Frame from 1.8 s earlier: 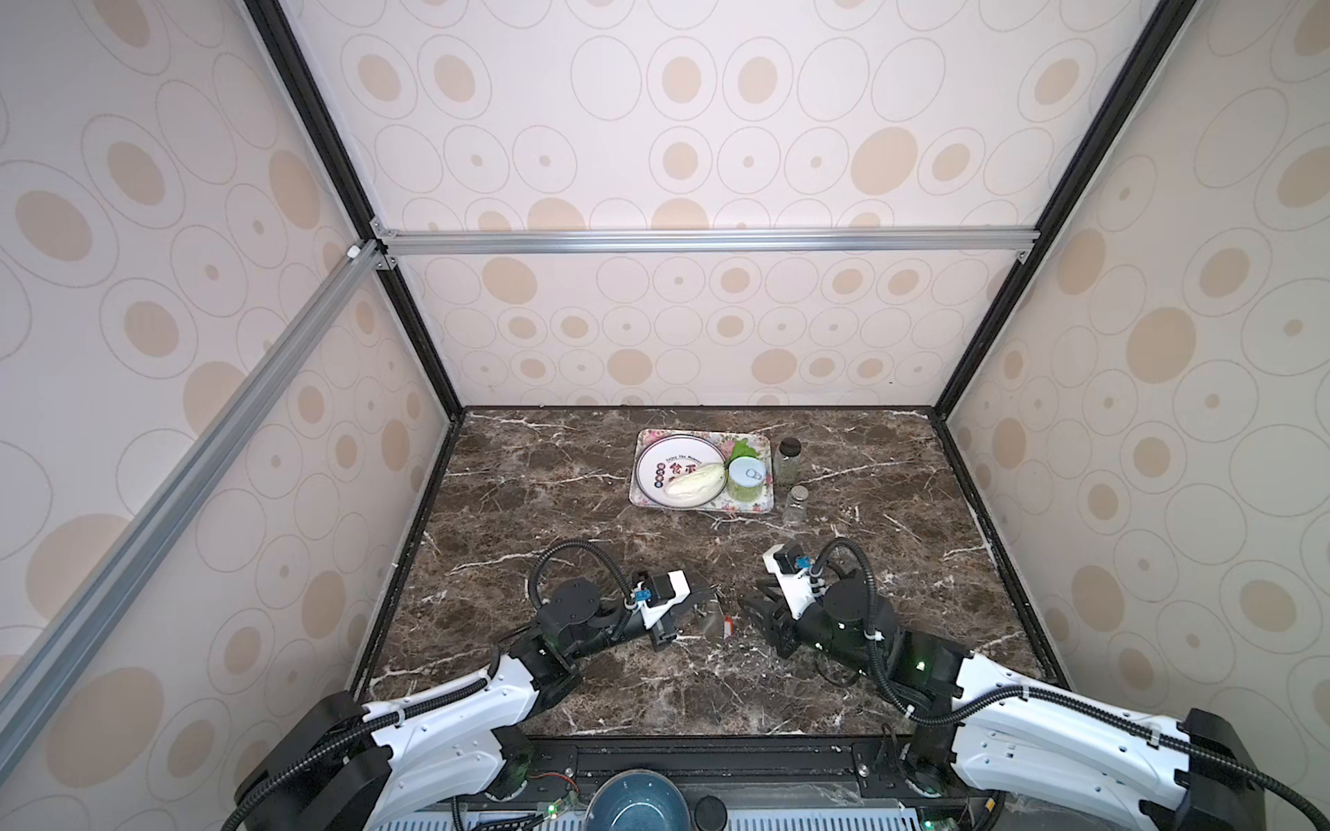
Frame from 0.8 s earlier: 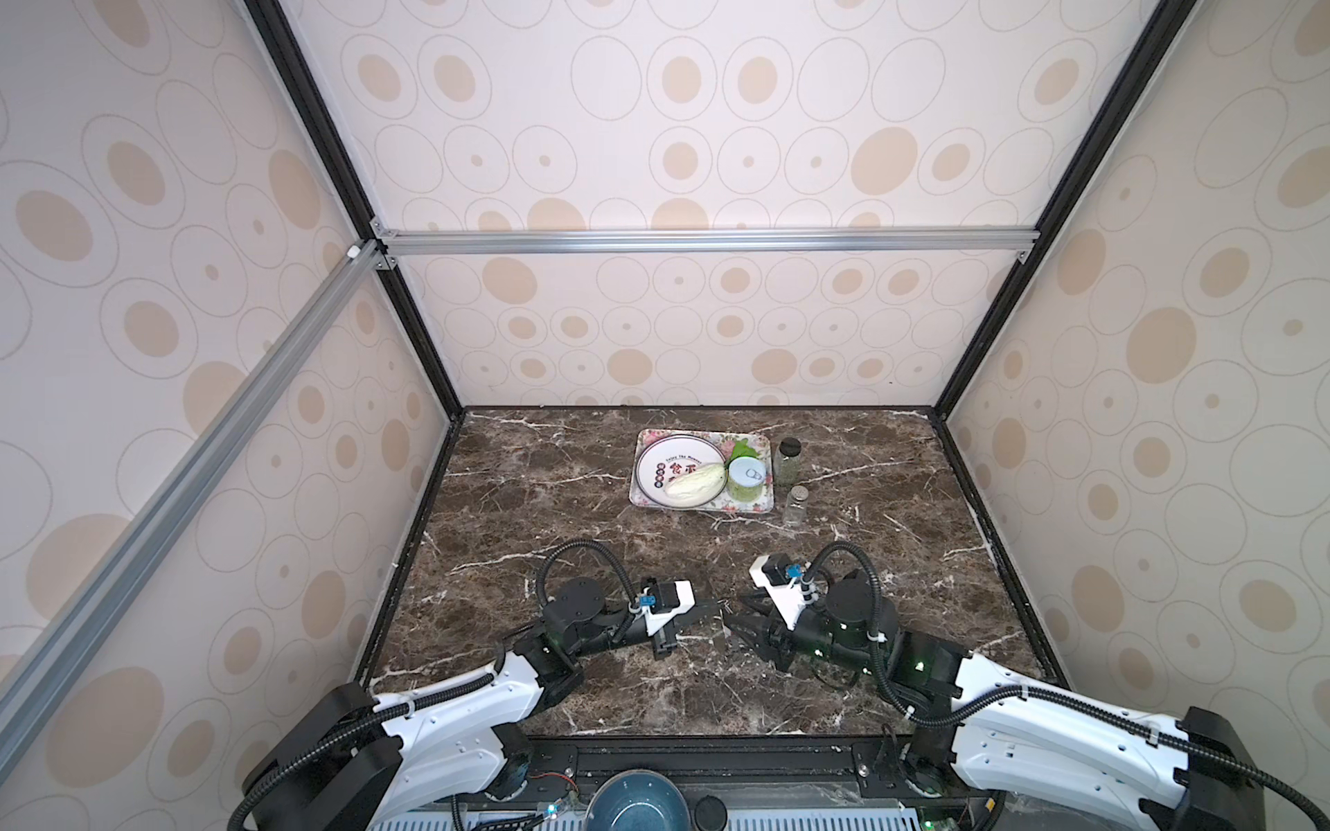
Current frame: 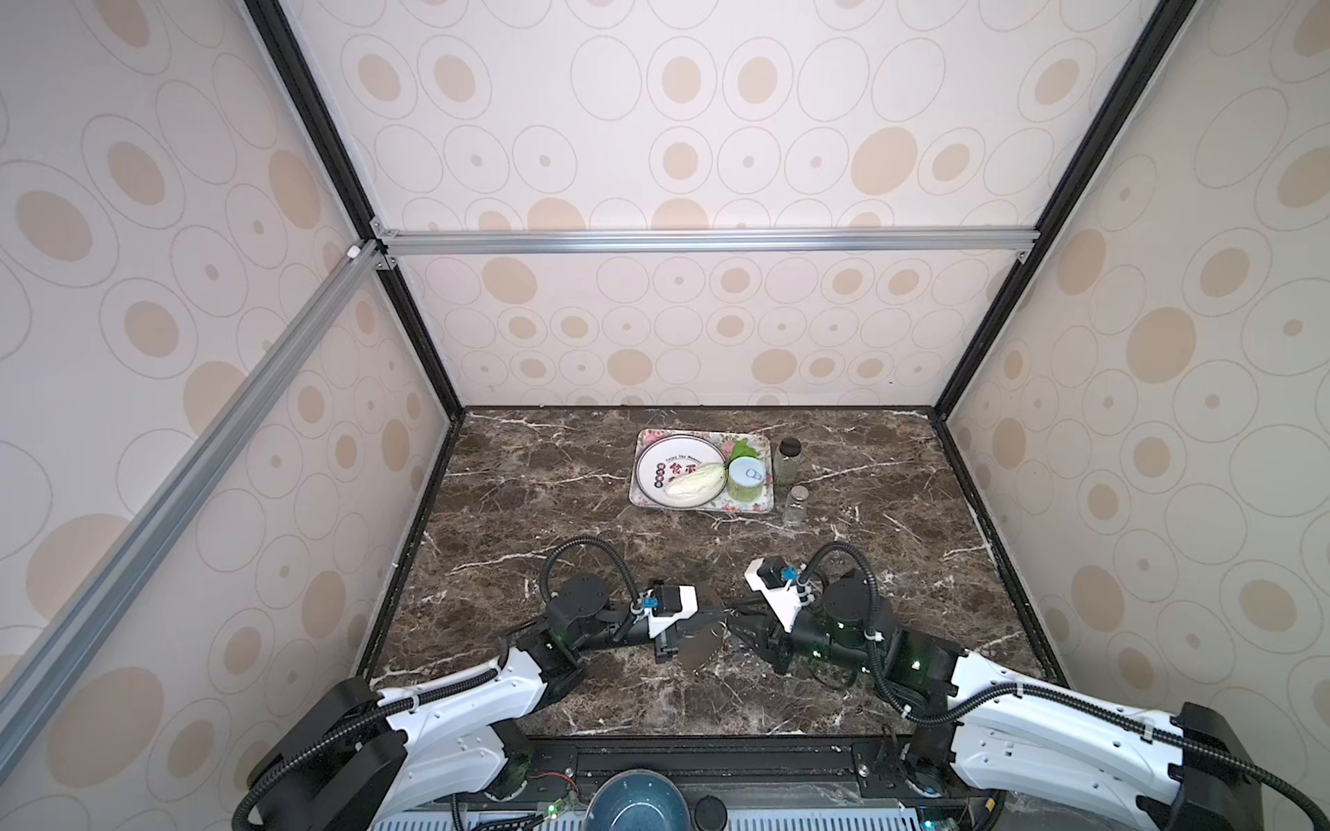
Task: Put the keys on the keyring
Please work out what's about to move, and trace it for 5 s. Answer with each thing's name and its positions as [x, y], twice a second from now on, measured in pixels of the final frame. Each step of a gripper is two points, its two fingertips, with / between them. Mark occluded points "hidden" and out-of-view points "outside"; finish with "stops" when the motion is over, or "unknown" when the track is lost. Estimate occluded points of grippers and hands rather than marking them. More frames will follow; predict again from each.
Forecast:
robot's left gripper: [726, 616]/[726, 616] [727, 617]/[727, 617] [727, 617]/[727, 617] [728, 618]/[728, 618] [728, 616]/[728, 616] [722, 599]/[725, 612] [709, 584]/[714, 597] [711, 589]/[715, 599] [720, 598]/[723, 608] [730, 605]/[732, 614] [732, 609]/[733, 617]
robot's right gripper: [722, 619]/[729, 606] [723, 619]/[728, 609] [725, 623]/[730, 612] [726, 624]/[730, 614] [729, 617]/[730, 616] [739, 606]/[740, 606] [746, 599]/[746, 598] [738, 609]/[739, 608] stops

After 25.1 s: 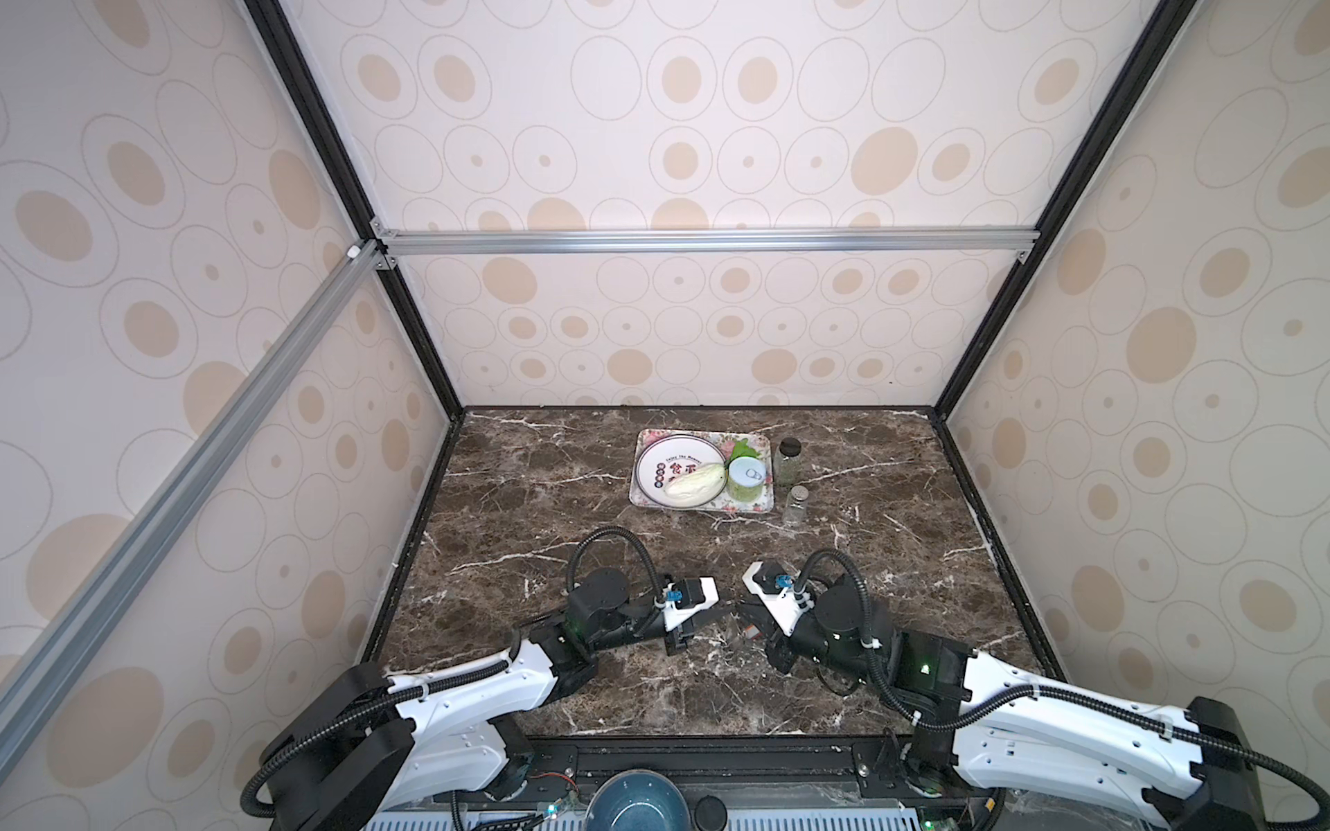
robot's right gripper: [738, 604]/[738, 604] [739, 603]/[739, 602] [735, 601]/[735, 601] [724, 604]/[725, 603] [726, 607]/[737, 593] [724, 614]/[734, 600] [717, 616]/[727, 602] [713, 616]/[724, 601] [714, 613]/[725, 599] [715, 611]/[717, 607] [728, 596]/[729, 596]

